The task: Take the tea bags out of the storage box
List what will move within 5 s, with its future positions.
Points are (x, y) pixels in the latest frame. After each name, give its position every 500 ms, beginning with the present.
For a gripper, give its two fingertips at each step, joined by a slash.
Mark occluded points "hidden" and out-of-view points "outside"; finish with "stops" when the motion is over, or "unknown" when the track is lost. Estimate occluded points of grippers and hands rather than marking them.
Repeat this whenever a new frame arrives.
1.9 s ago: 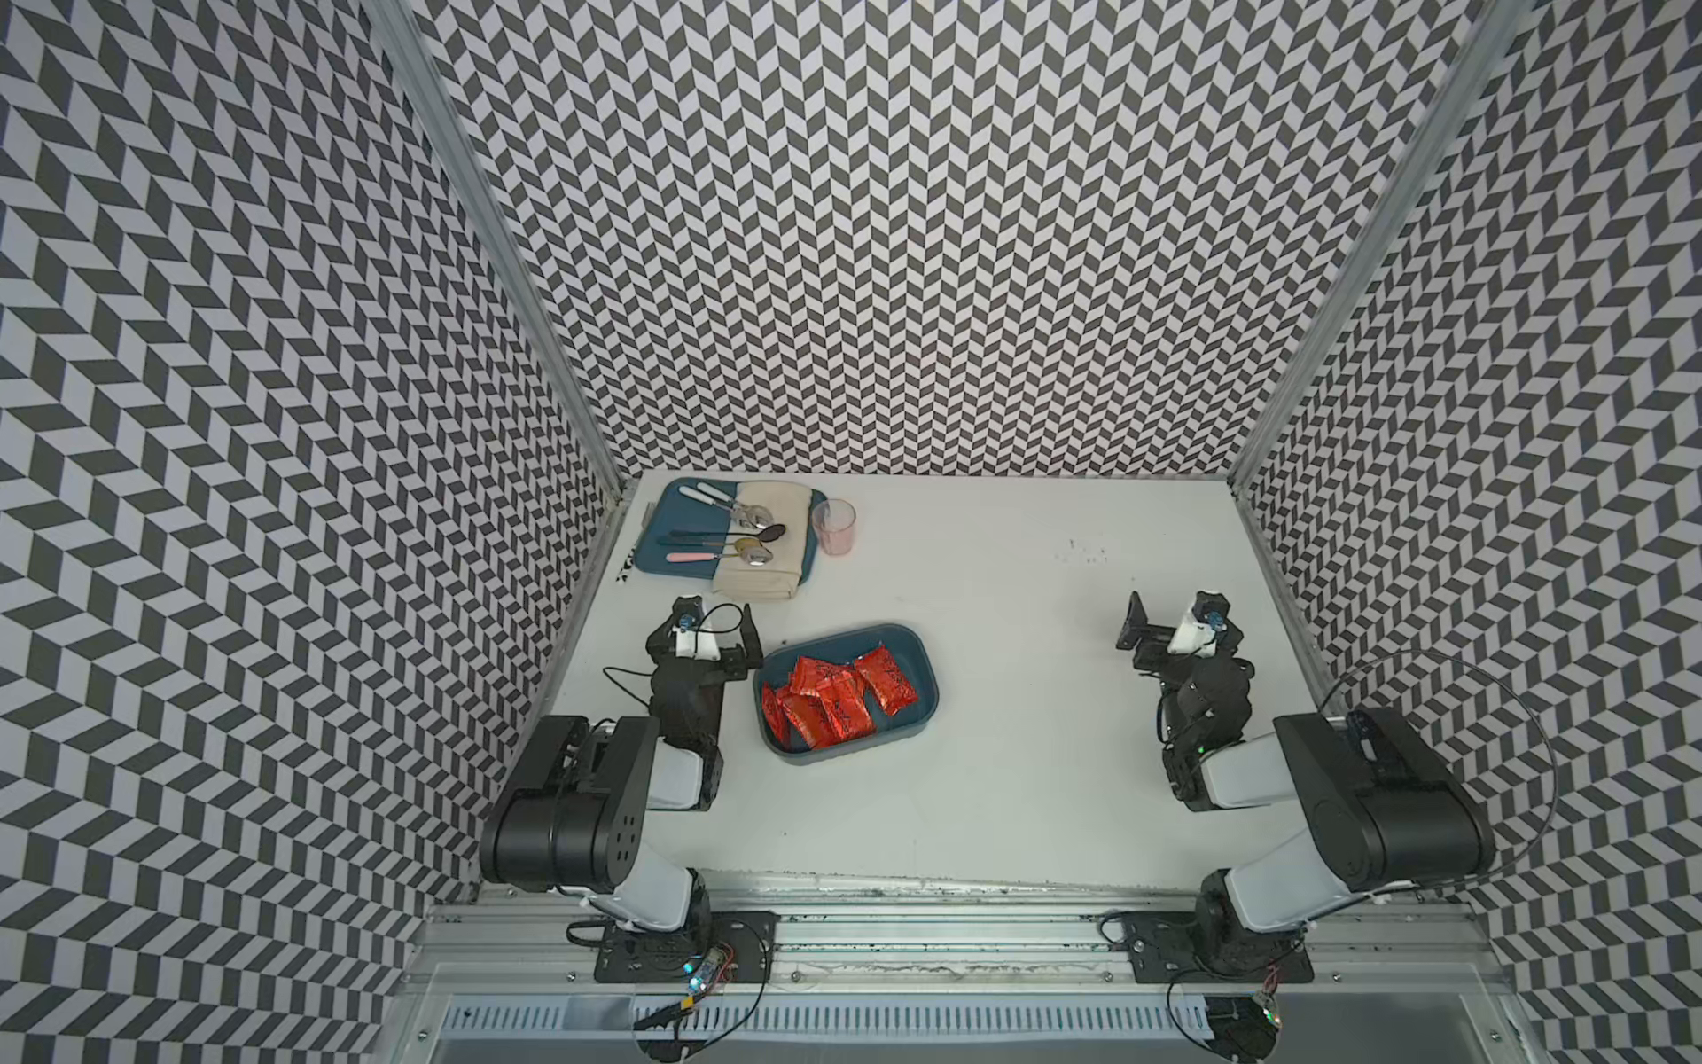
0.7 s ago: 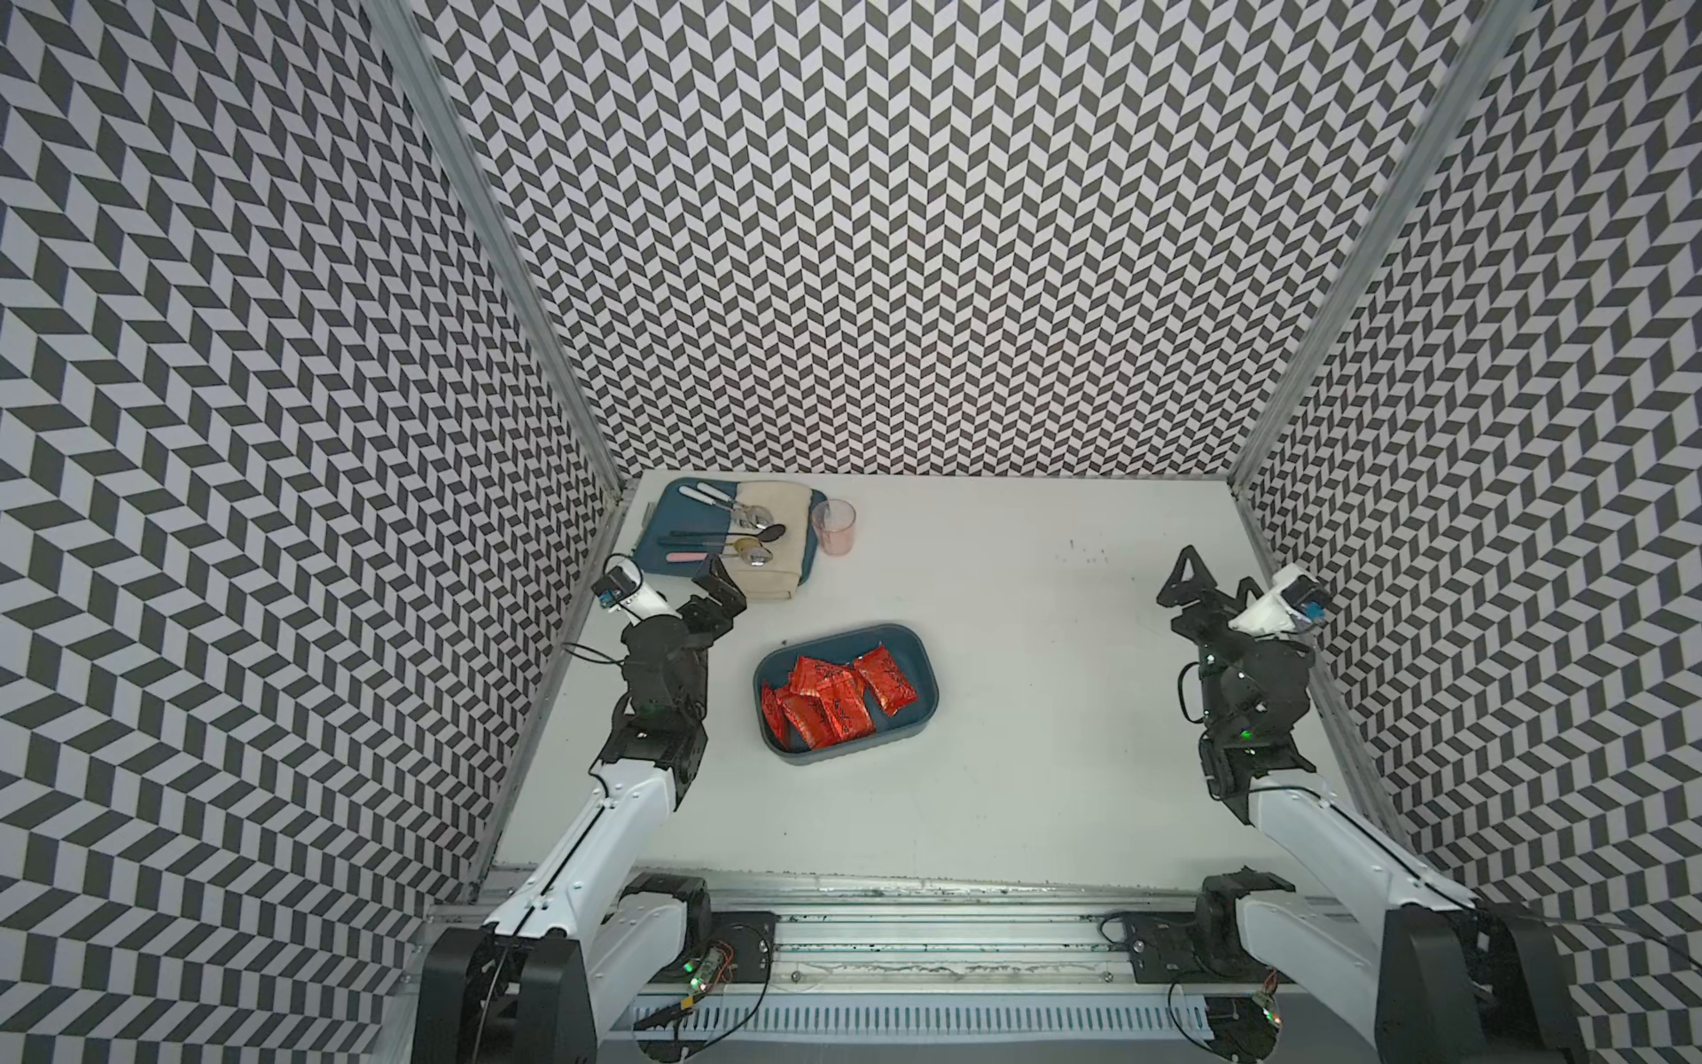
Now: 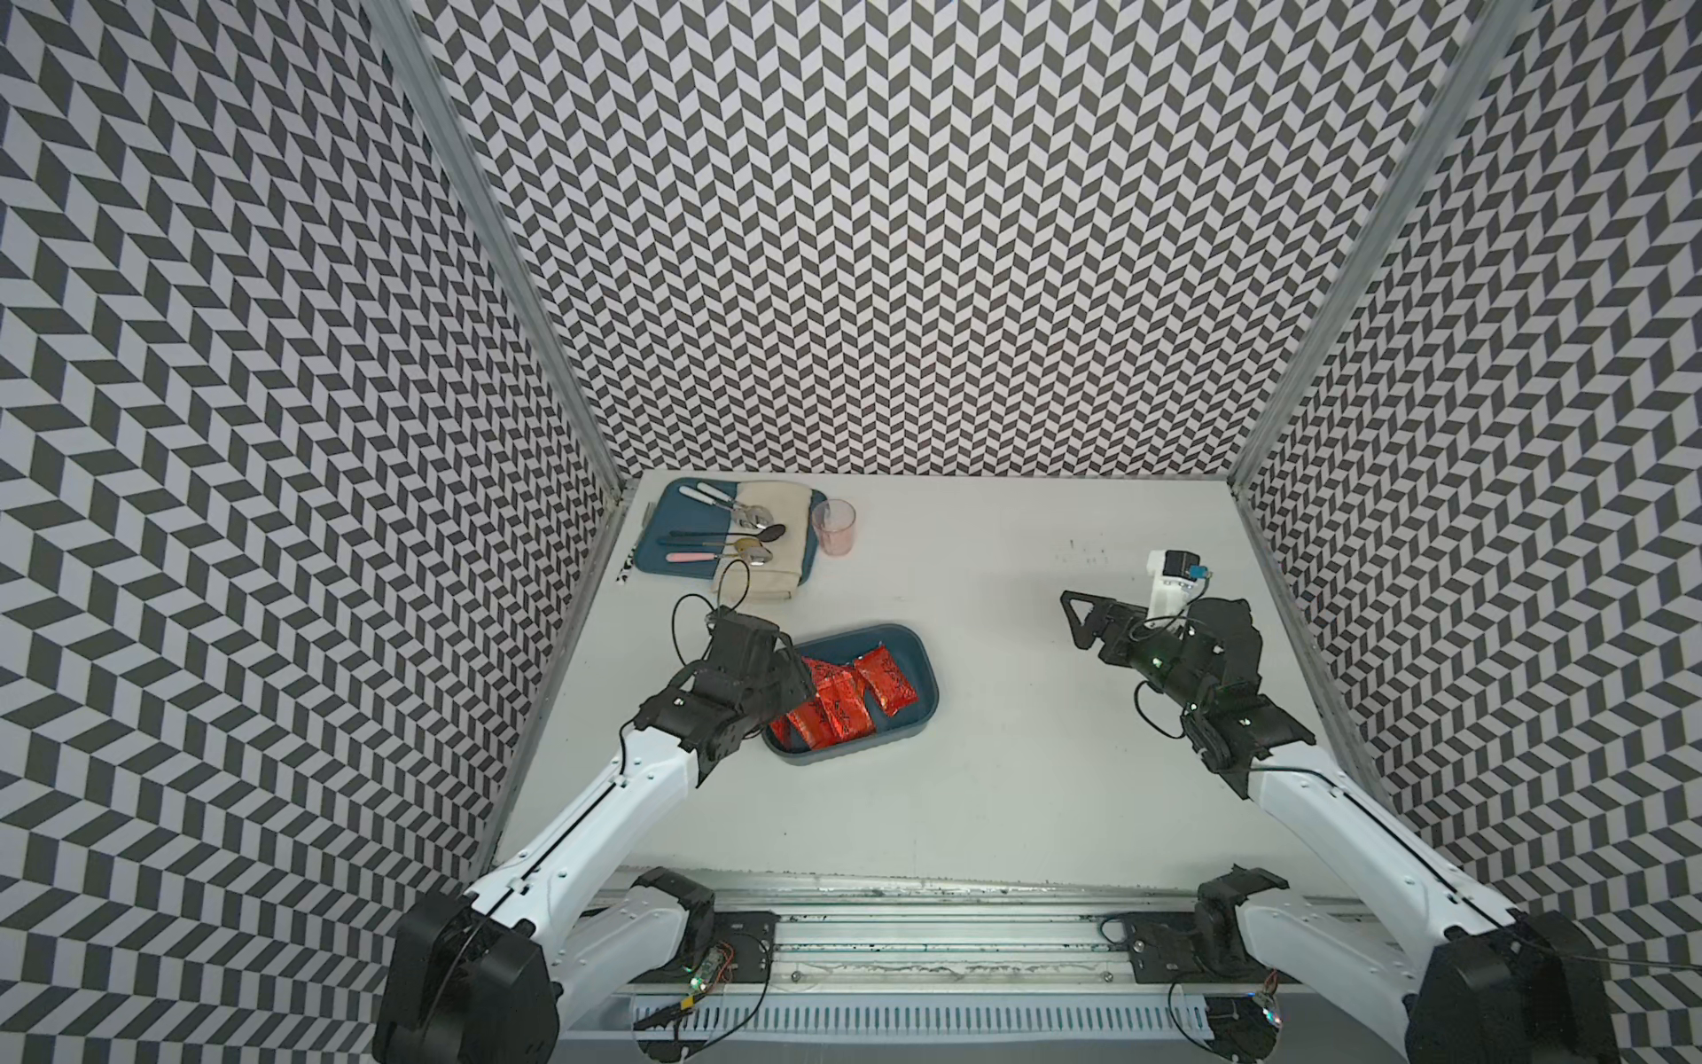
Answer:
blue storage box: (846, 692) (846, 692) (845, 691) (844, 684) (848, 666) (861, 672) (887, 675) stops
red tea bag: (843, 702) (843, 702) (843, 701) (847, 690) (853, 674) (869, 683) (895, 694) stops
red tea bag: (886, 681) (886, 681) (885, 679) (884, 664) (893, 655) (908, 679) (937, 691) stops
red tea bag: (808, 718) (808, 718) (809, 717) (814, 708) (819, 688) (826, 689) (852, 699) stops
red tea bag: (776, 713) hidden hidden hidden hidden hidden (816, 673) stops
red tea bag: (819, 678) (819, 678) (820, 678) (823, 670) (829, 648) (840, 651) (858, 649) stops
red tea bag: (880, 681) (880, 681) (880, 679) (879, 664) (888, 655) (903, 679) (931, 691) stops
robot's left gripper: (768, 691)/(806, 668) (753, 727)/(785, 707) (758, 737)/(774, 727) (764, 733)/(769, 729) (767, 698)/(772, 695) (770, 683)/(776, 682) (792, 678)/(798, 678) stops
robot's right gripper: (1065, 594)/(1109, 606) (1060, 602)/(1105, 613) (1056, 606)/(1101, 617) (1055, 608)/(1099, 619) (1051, 613)/(1094, 623) (927, 629)/(951, 619) (827, 688)/(848, 677) (804, 686)/(827, 680) (832, 675)/(851, 670) (819, 662)/(847, 654) (857, 652)/(889, 643)

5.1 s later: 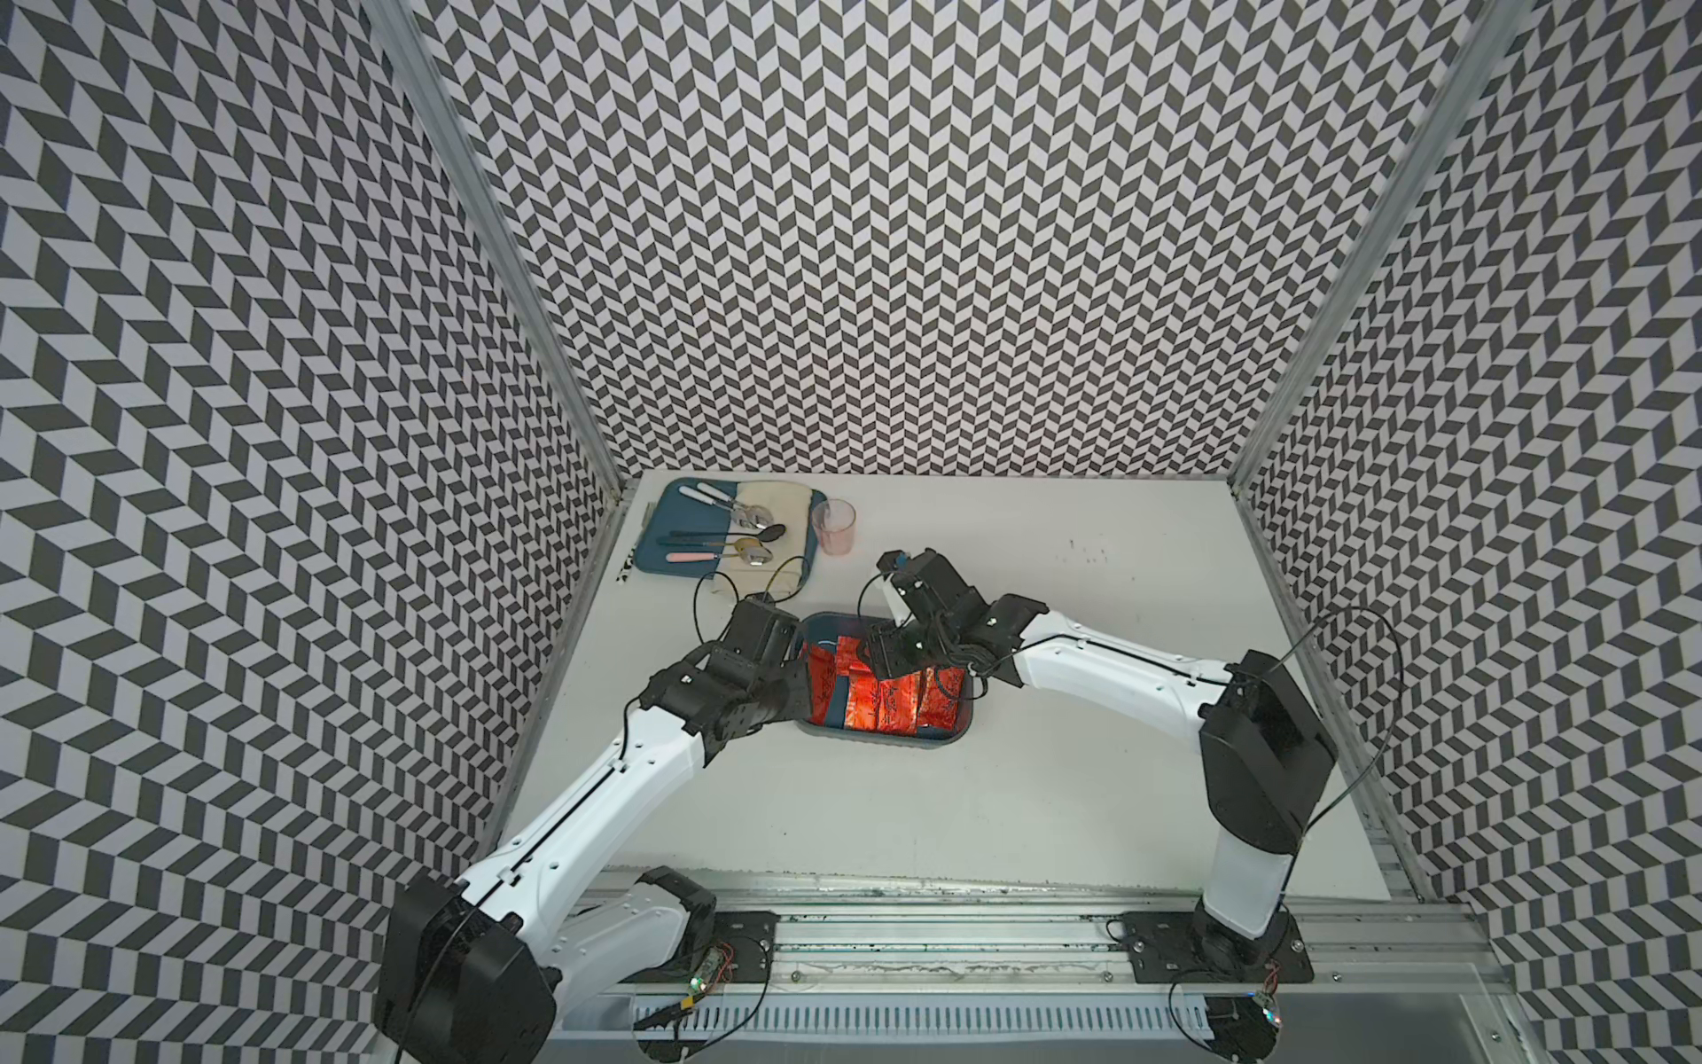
blue storage box: (883, 678) (880, 678) (882, 680) (883, 681) (881, 679) (880, 678) (875, 680) (838, 663) (796, 640) (769, 622) (769, 622)
red tea bag: (896, 694) (894, 694) (894, 697) (894, 699) (891, 697) (891, 696) (901, 684) (961, 613) (936, 623) (918, 634) (920, 646)
red tea bag: (939, 697) (936, 697) (935, 698) (934, 699) (931, 700) (931, 700) (931, 698) (891, 670) (848, 634) (819, 606) (820, 606)
red tea bag: (862, 700) (859, 700) (860, 701) (861, 702) (859, 702) (859, 702) (859, 701) (827, 685) (789, 661) (763, 644) (766, 644)
red tea bag: (822, 684) (822, 689) (823, 690) (824, 691) (824, 692) (824, 692) (822, 691) (787, 682) (749, 663) (721, 649) (724, 649)
red tea bag: (864, 657) (864, 657) (866, 658) (867, 660) (865, 660) (864, 660) (861, 659) (819, 645) (774, 621) (745, 604) (748, 601)
red tea bag: (933, 697) (931, 697) (929, 698) (928, 699) (926, 700) (925, 699) (922, 695) (877, 665) (836, 630) (809, 604) (811, 604)
robot's left gripper: (790, 687)/(795, 687) (789, 688)/(794, 687) (790, 689)/(795, 688) (790, 690)/(795, 689) (790, 690)/(795, 689) (790, 690)/(795, 689) (788, 689)/(793, 688) (748, 683)/(753, 681) (695, 667)/(700, 664) stops
robot's right gripper: (859, 652)/(891, 643) (865, 655)/(892, 637) (878, 662)/(904, 642) (857, 688)/(896, 667) (857, 693)/(894, 673) (874, 686)/(890, 678) (874, 665)/(875, 664) (964, 589)/(965, 589) (938, 620)/(938, 620) (913, 610)/(915, 610) (929, 624)/(950, 628)

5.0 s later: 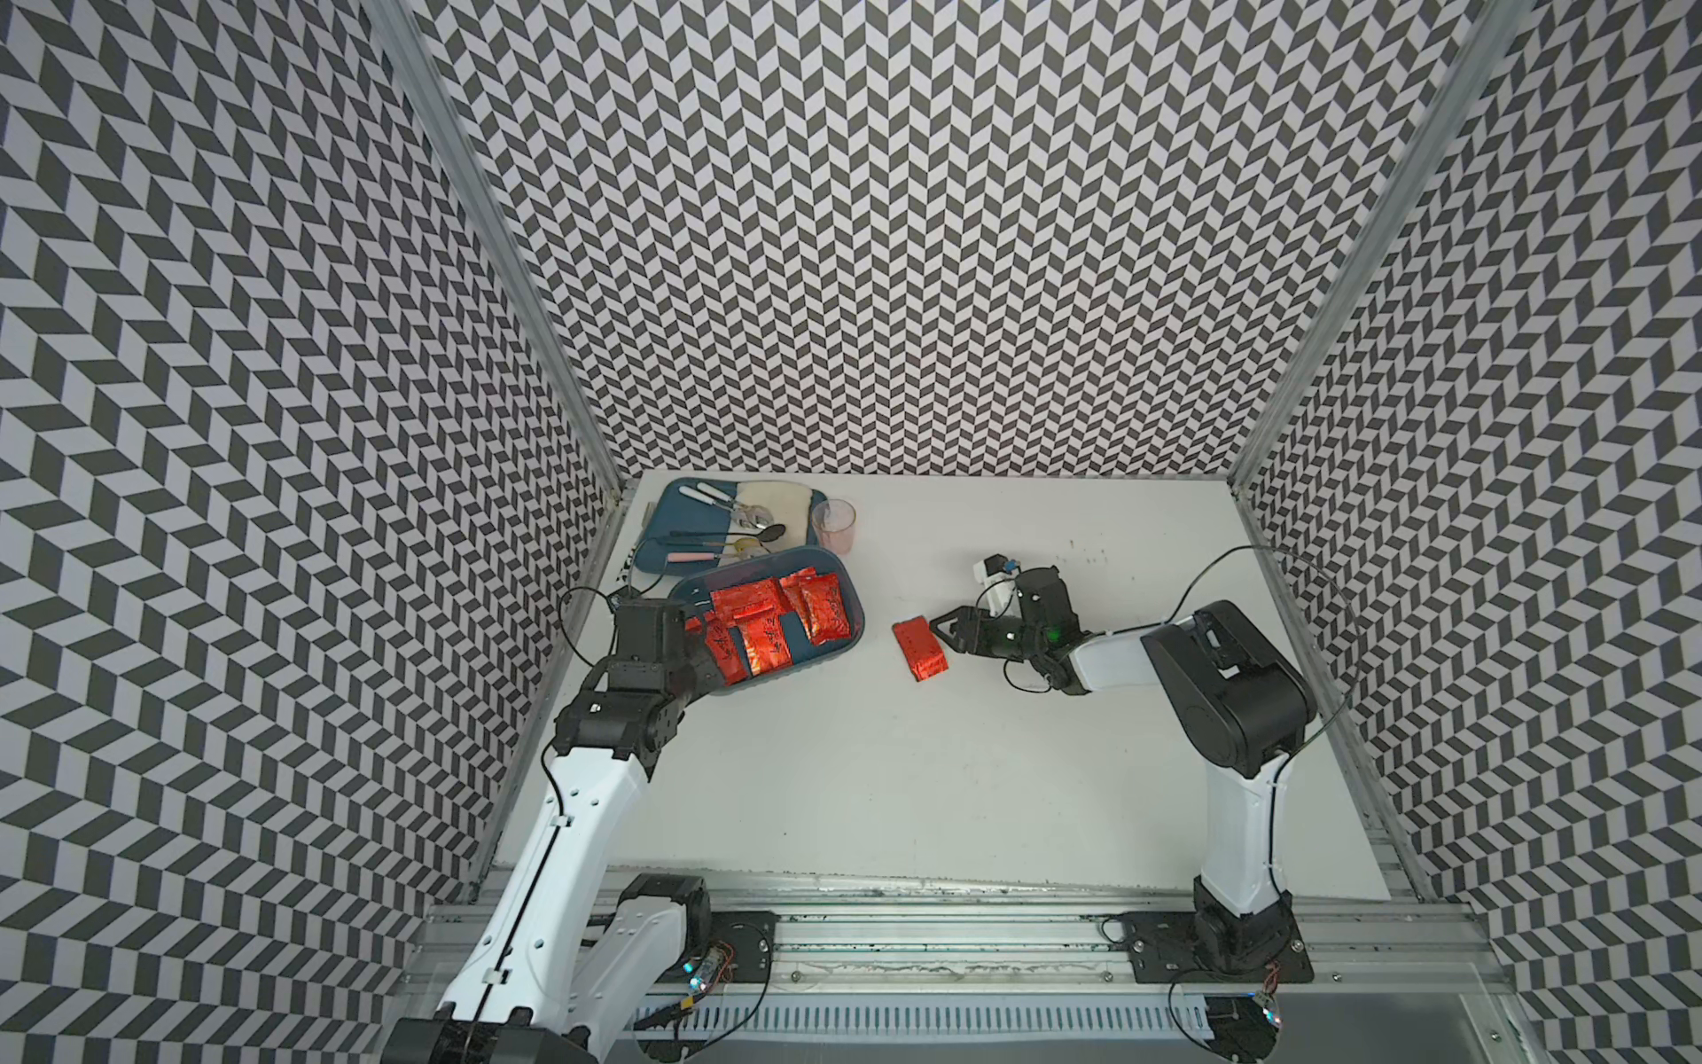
robot's right gripper: (929, 625)/(948, 629) (914, 645)/(940, 647) (912, 661)/(936, 663) (912, 669)/(936, 672) (903, 638)/(931, 641) (906, 642)/(934, 645) (903, 646)/(931, 647) (901, 642)/(928, 643) (914, 665)/(940, 667) (904, 676)/(930, 677) (904, 679)/(930, 680)

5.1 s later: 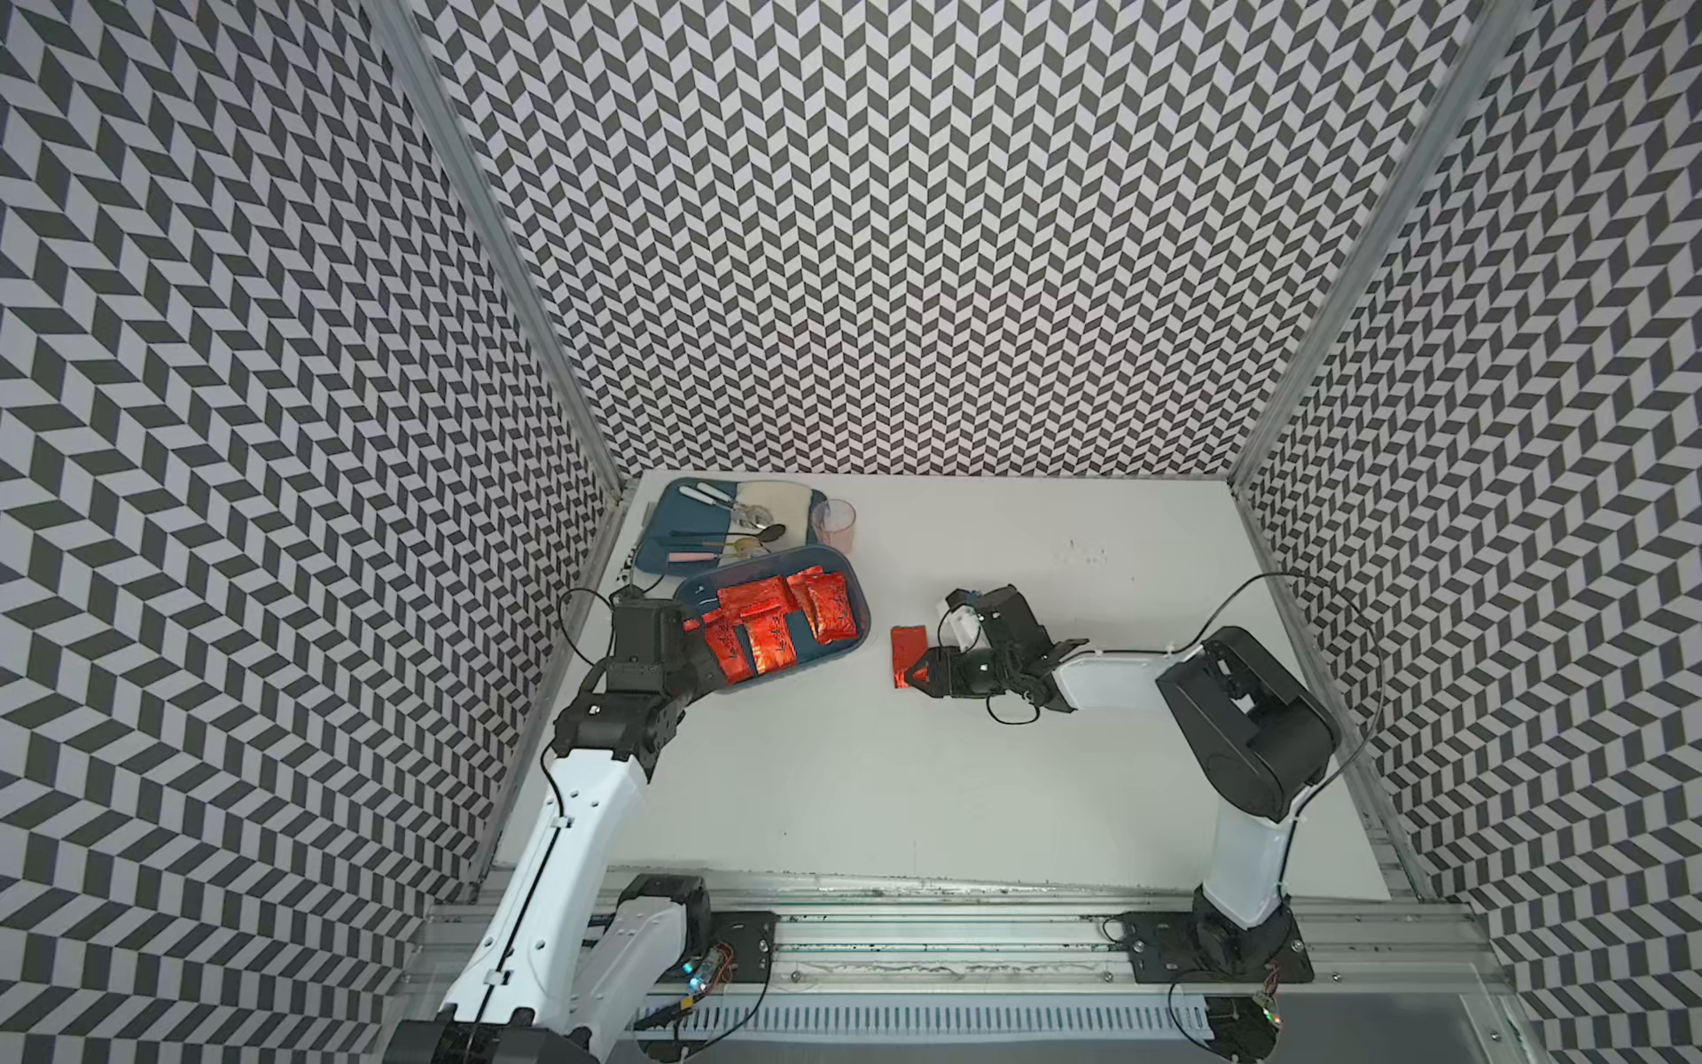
red tea bag: (827, 604) (827, 604) (827, 604) hidden hidden hidden hidden hidden (822, 584) (911, 569) (963, 642)
robot's right gripper: (904, 679)/(930, 680) (884, 617)/(917, 612) (799, 609)/(830, 598) (819, 620)/(841, 610) (827, 607)/(828, 606) (806, 605)/(832, 594) (812, 609)/(830, 601) (822, 604)/(823, 604) (814, 579)/(815, 578) (920, 566)/(922, 566) (957, 632)/(958, 632)

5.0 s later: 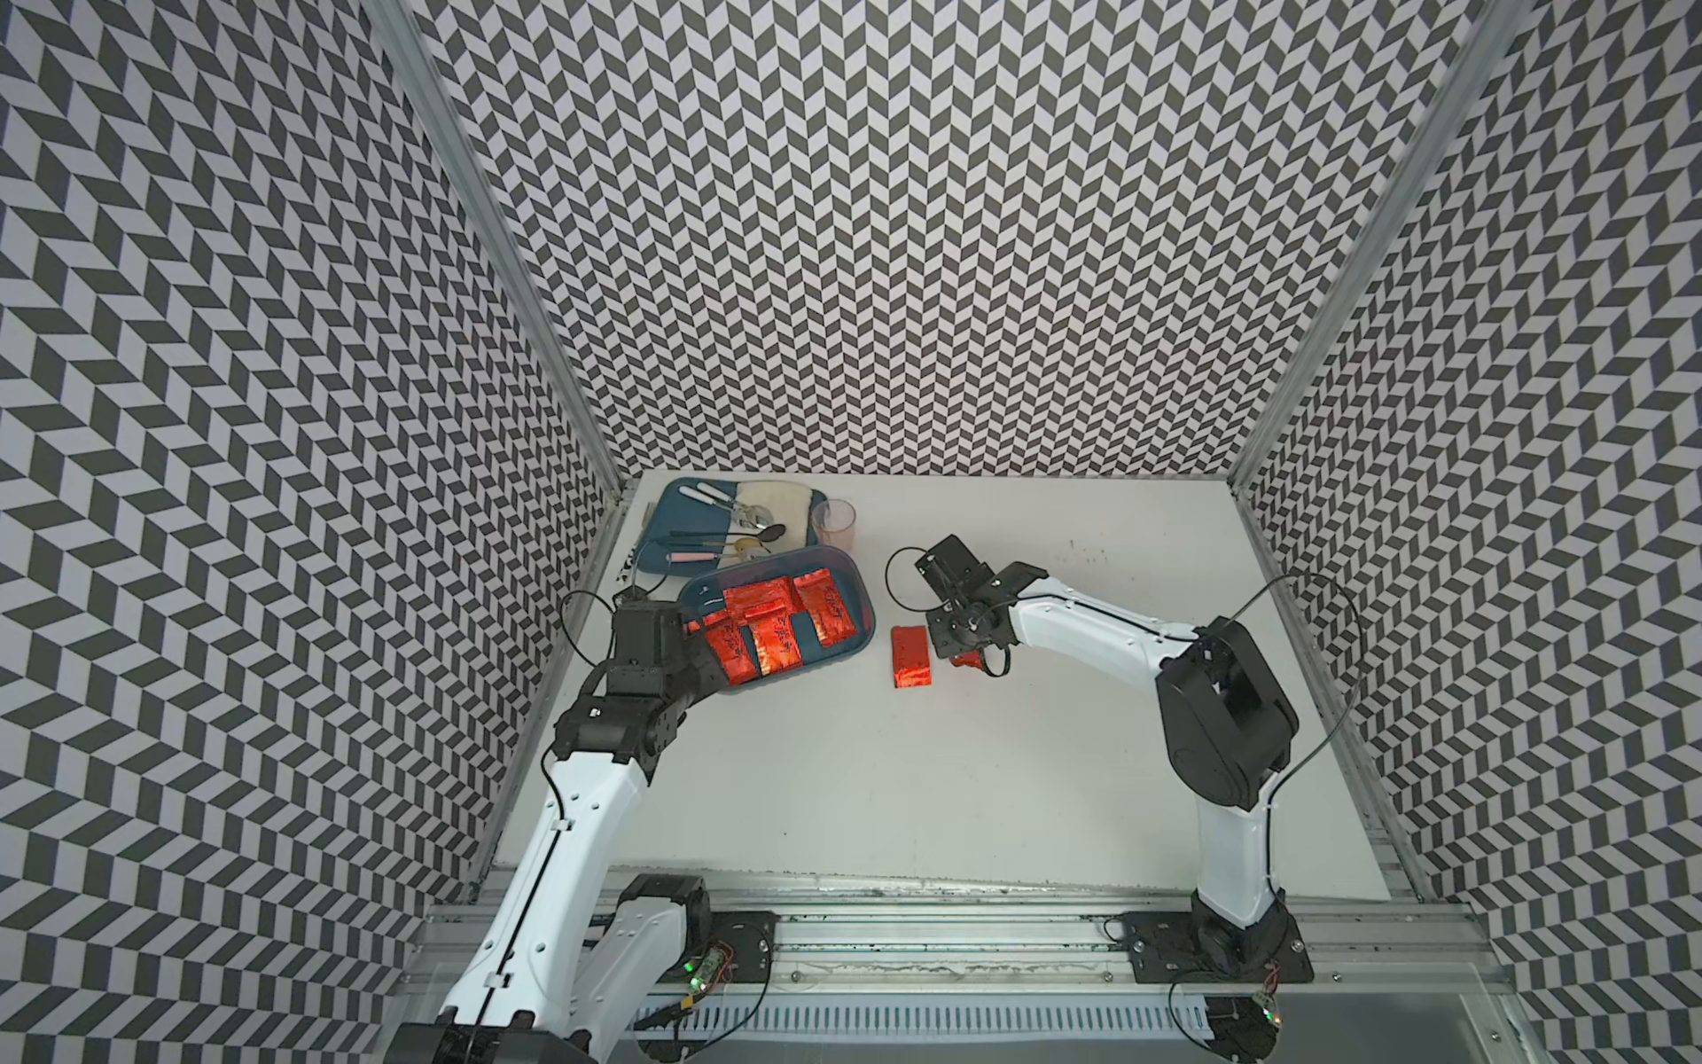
red tea bag: (774, 641) (774, 641) (776, 641) (776, 639) (776, 638) (779, 638) (782, 638) (778, 639) (771, 635) (772, 606) (942, 553)
robot's right gripper: (957, 631)/(958, 631) (965, 649)/(966, 649) (959, 654)/(961, 654) (951, 656)/(960, 654) (931, 628)/(942, 625) (795, 599)/(811, 589) (783, 639)/(805, 626) (776, 639)/(796, 628) (783, 637)/(785, 635) (789, 598)/(790, 597) (953, 551)/(954, 551)

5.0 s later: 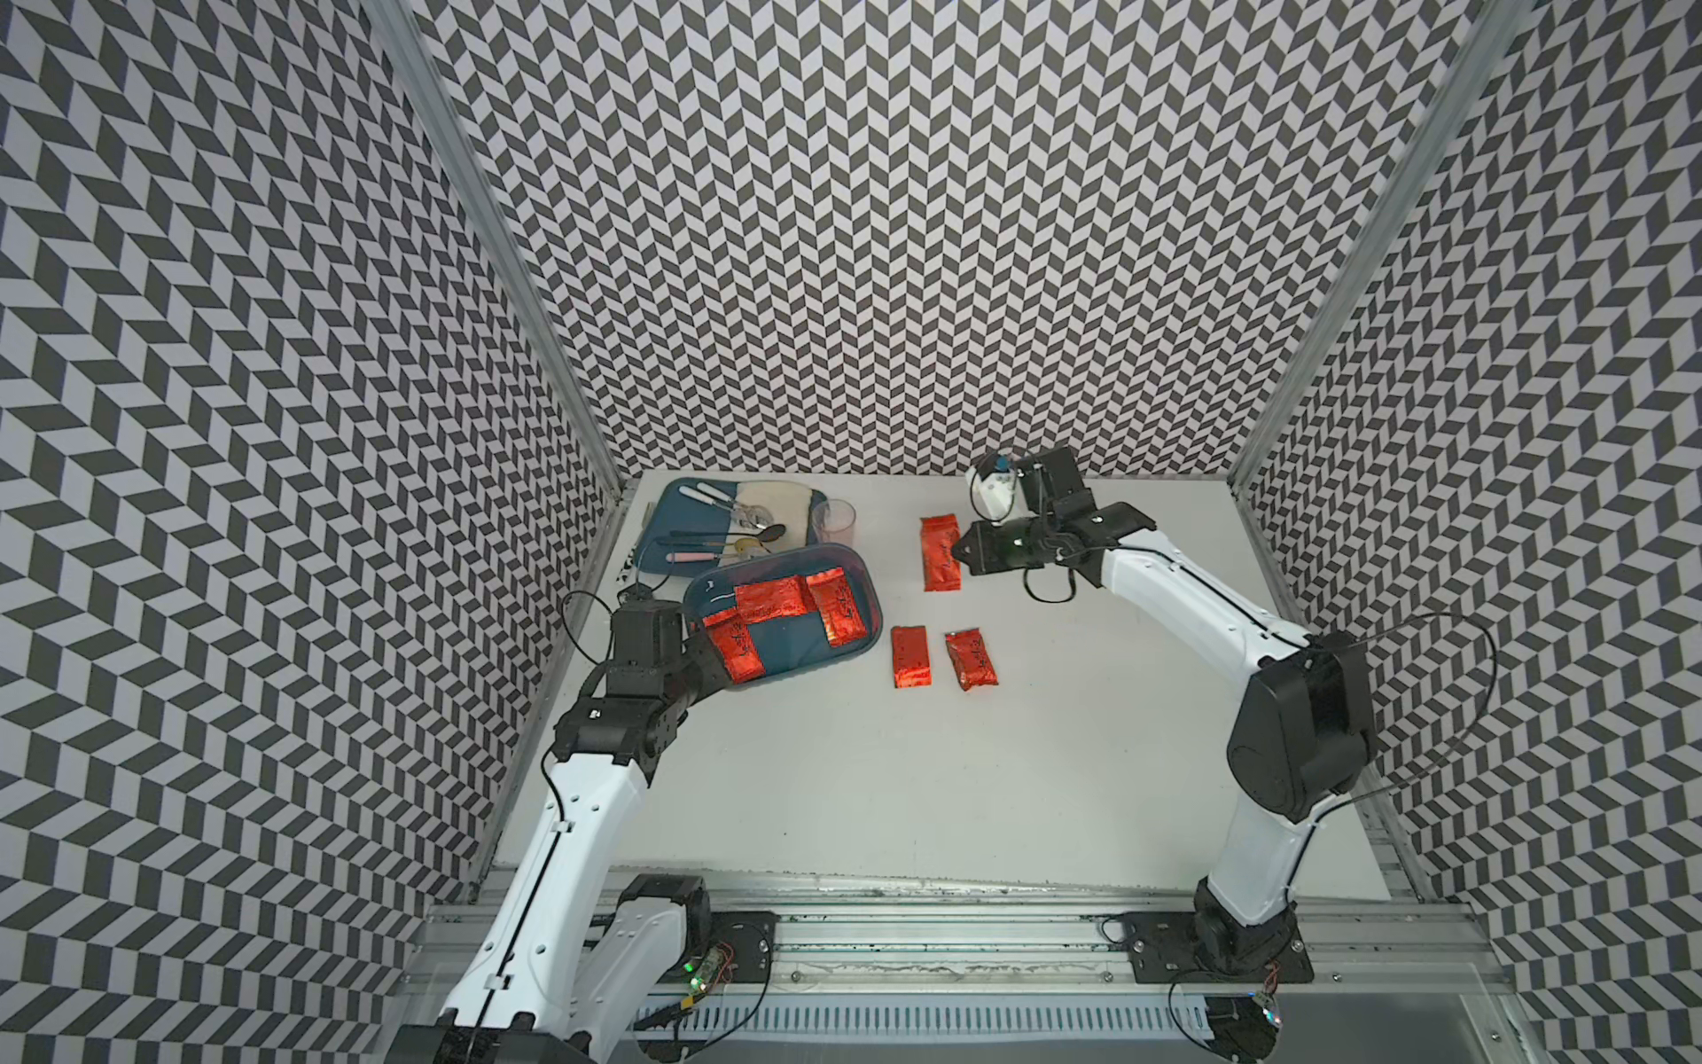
red tea bag: (941, 553) (1034, 614) (1019, 652) (1011, 669) (1006, 672) (1016, 659) stops
robot's right gripper: (953, 551)/(954, 551) (1044, 613)/(1045, 613) (1030, 656)/(1032, 656) (1025, 663)/(1026, 663) (1019, 671)/(1020, 672) (1031, 656)/(1032, 656) (1030, 655)/(1031, 655) (1027, 649)/(1043, 649) (896, 592)/(909, 588) (765, 651)/(779, 646) (761, 655)/(779, 650)

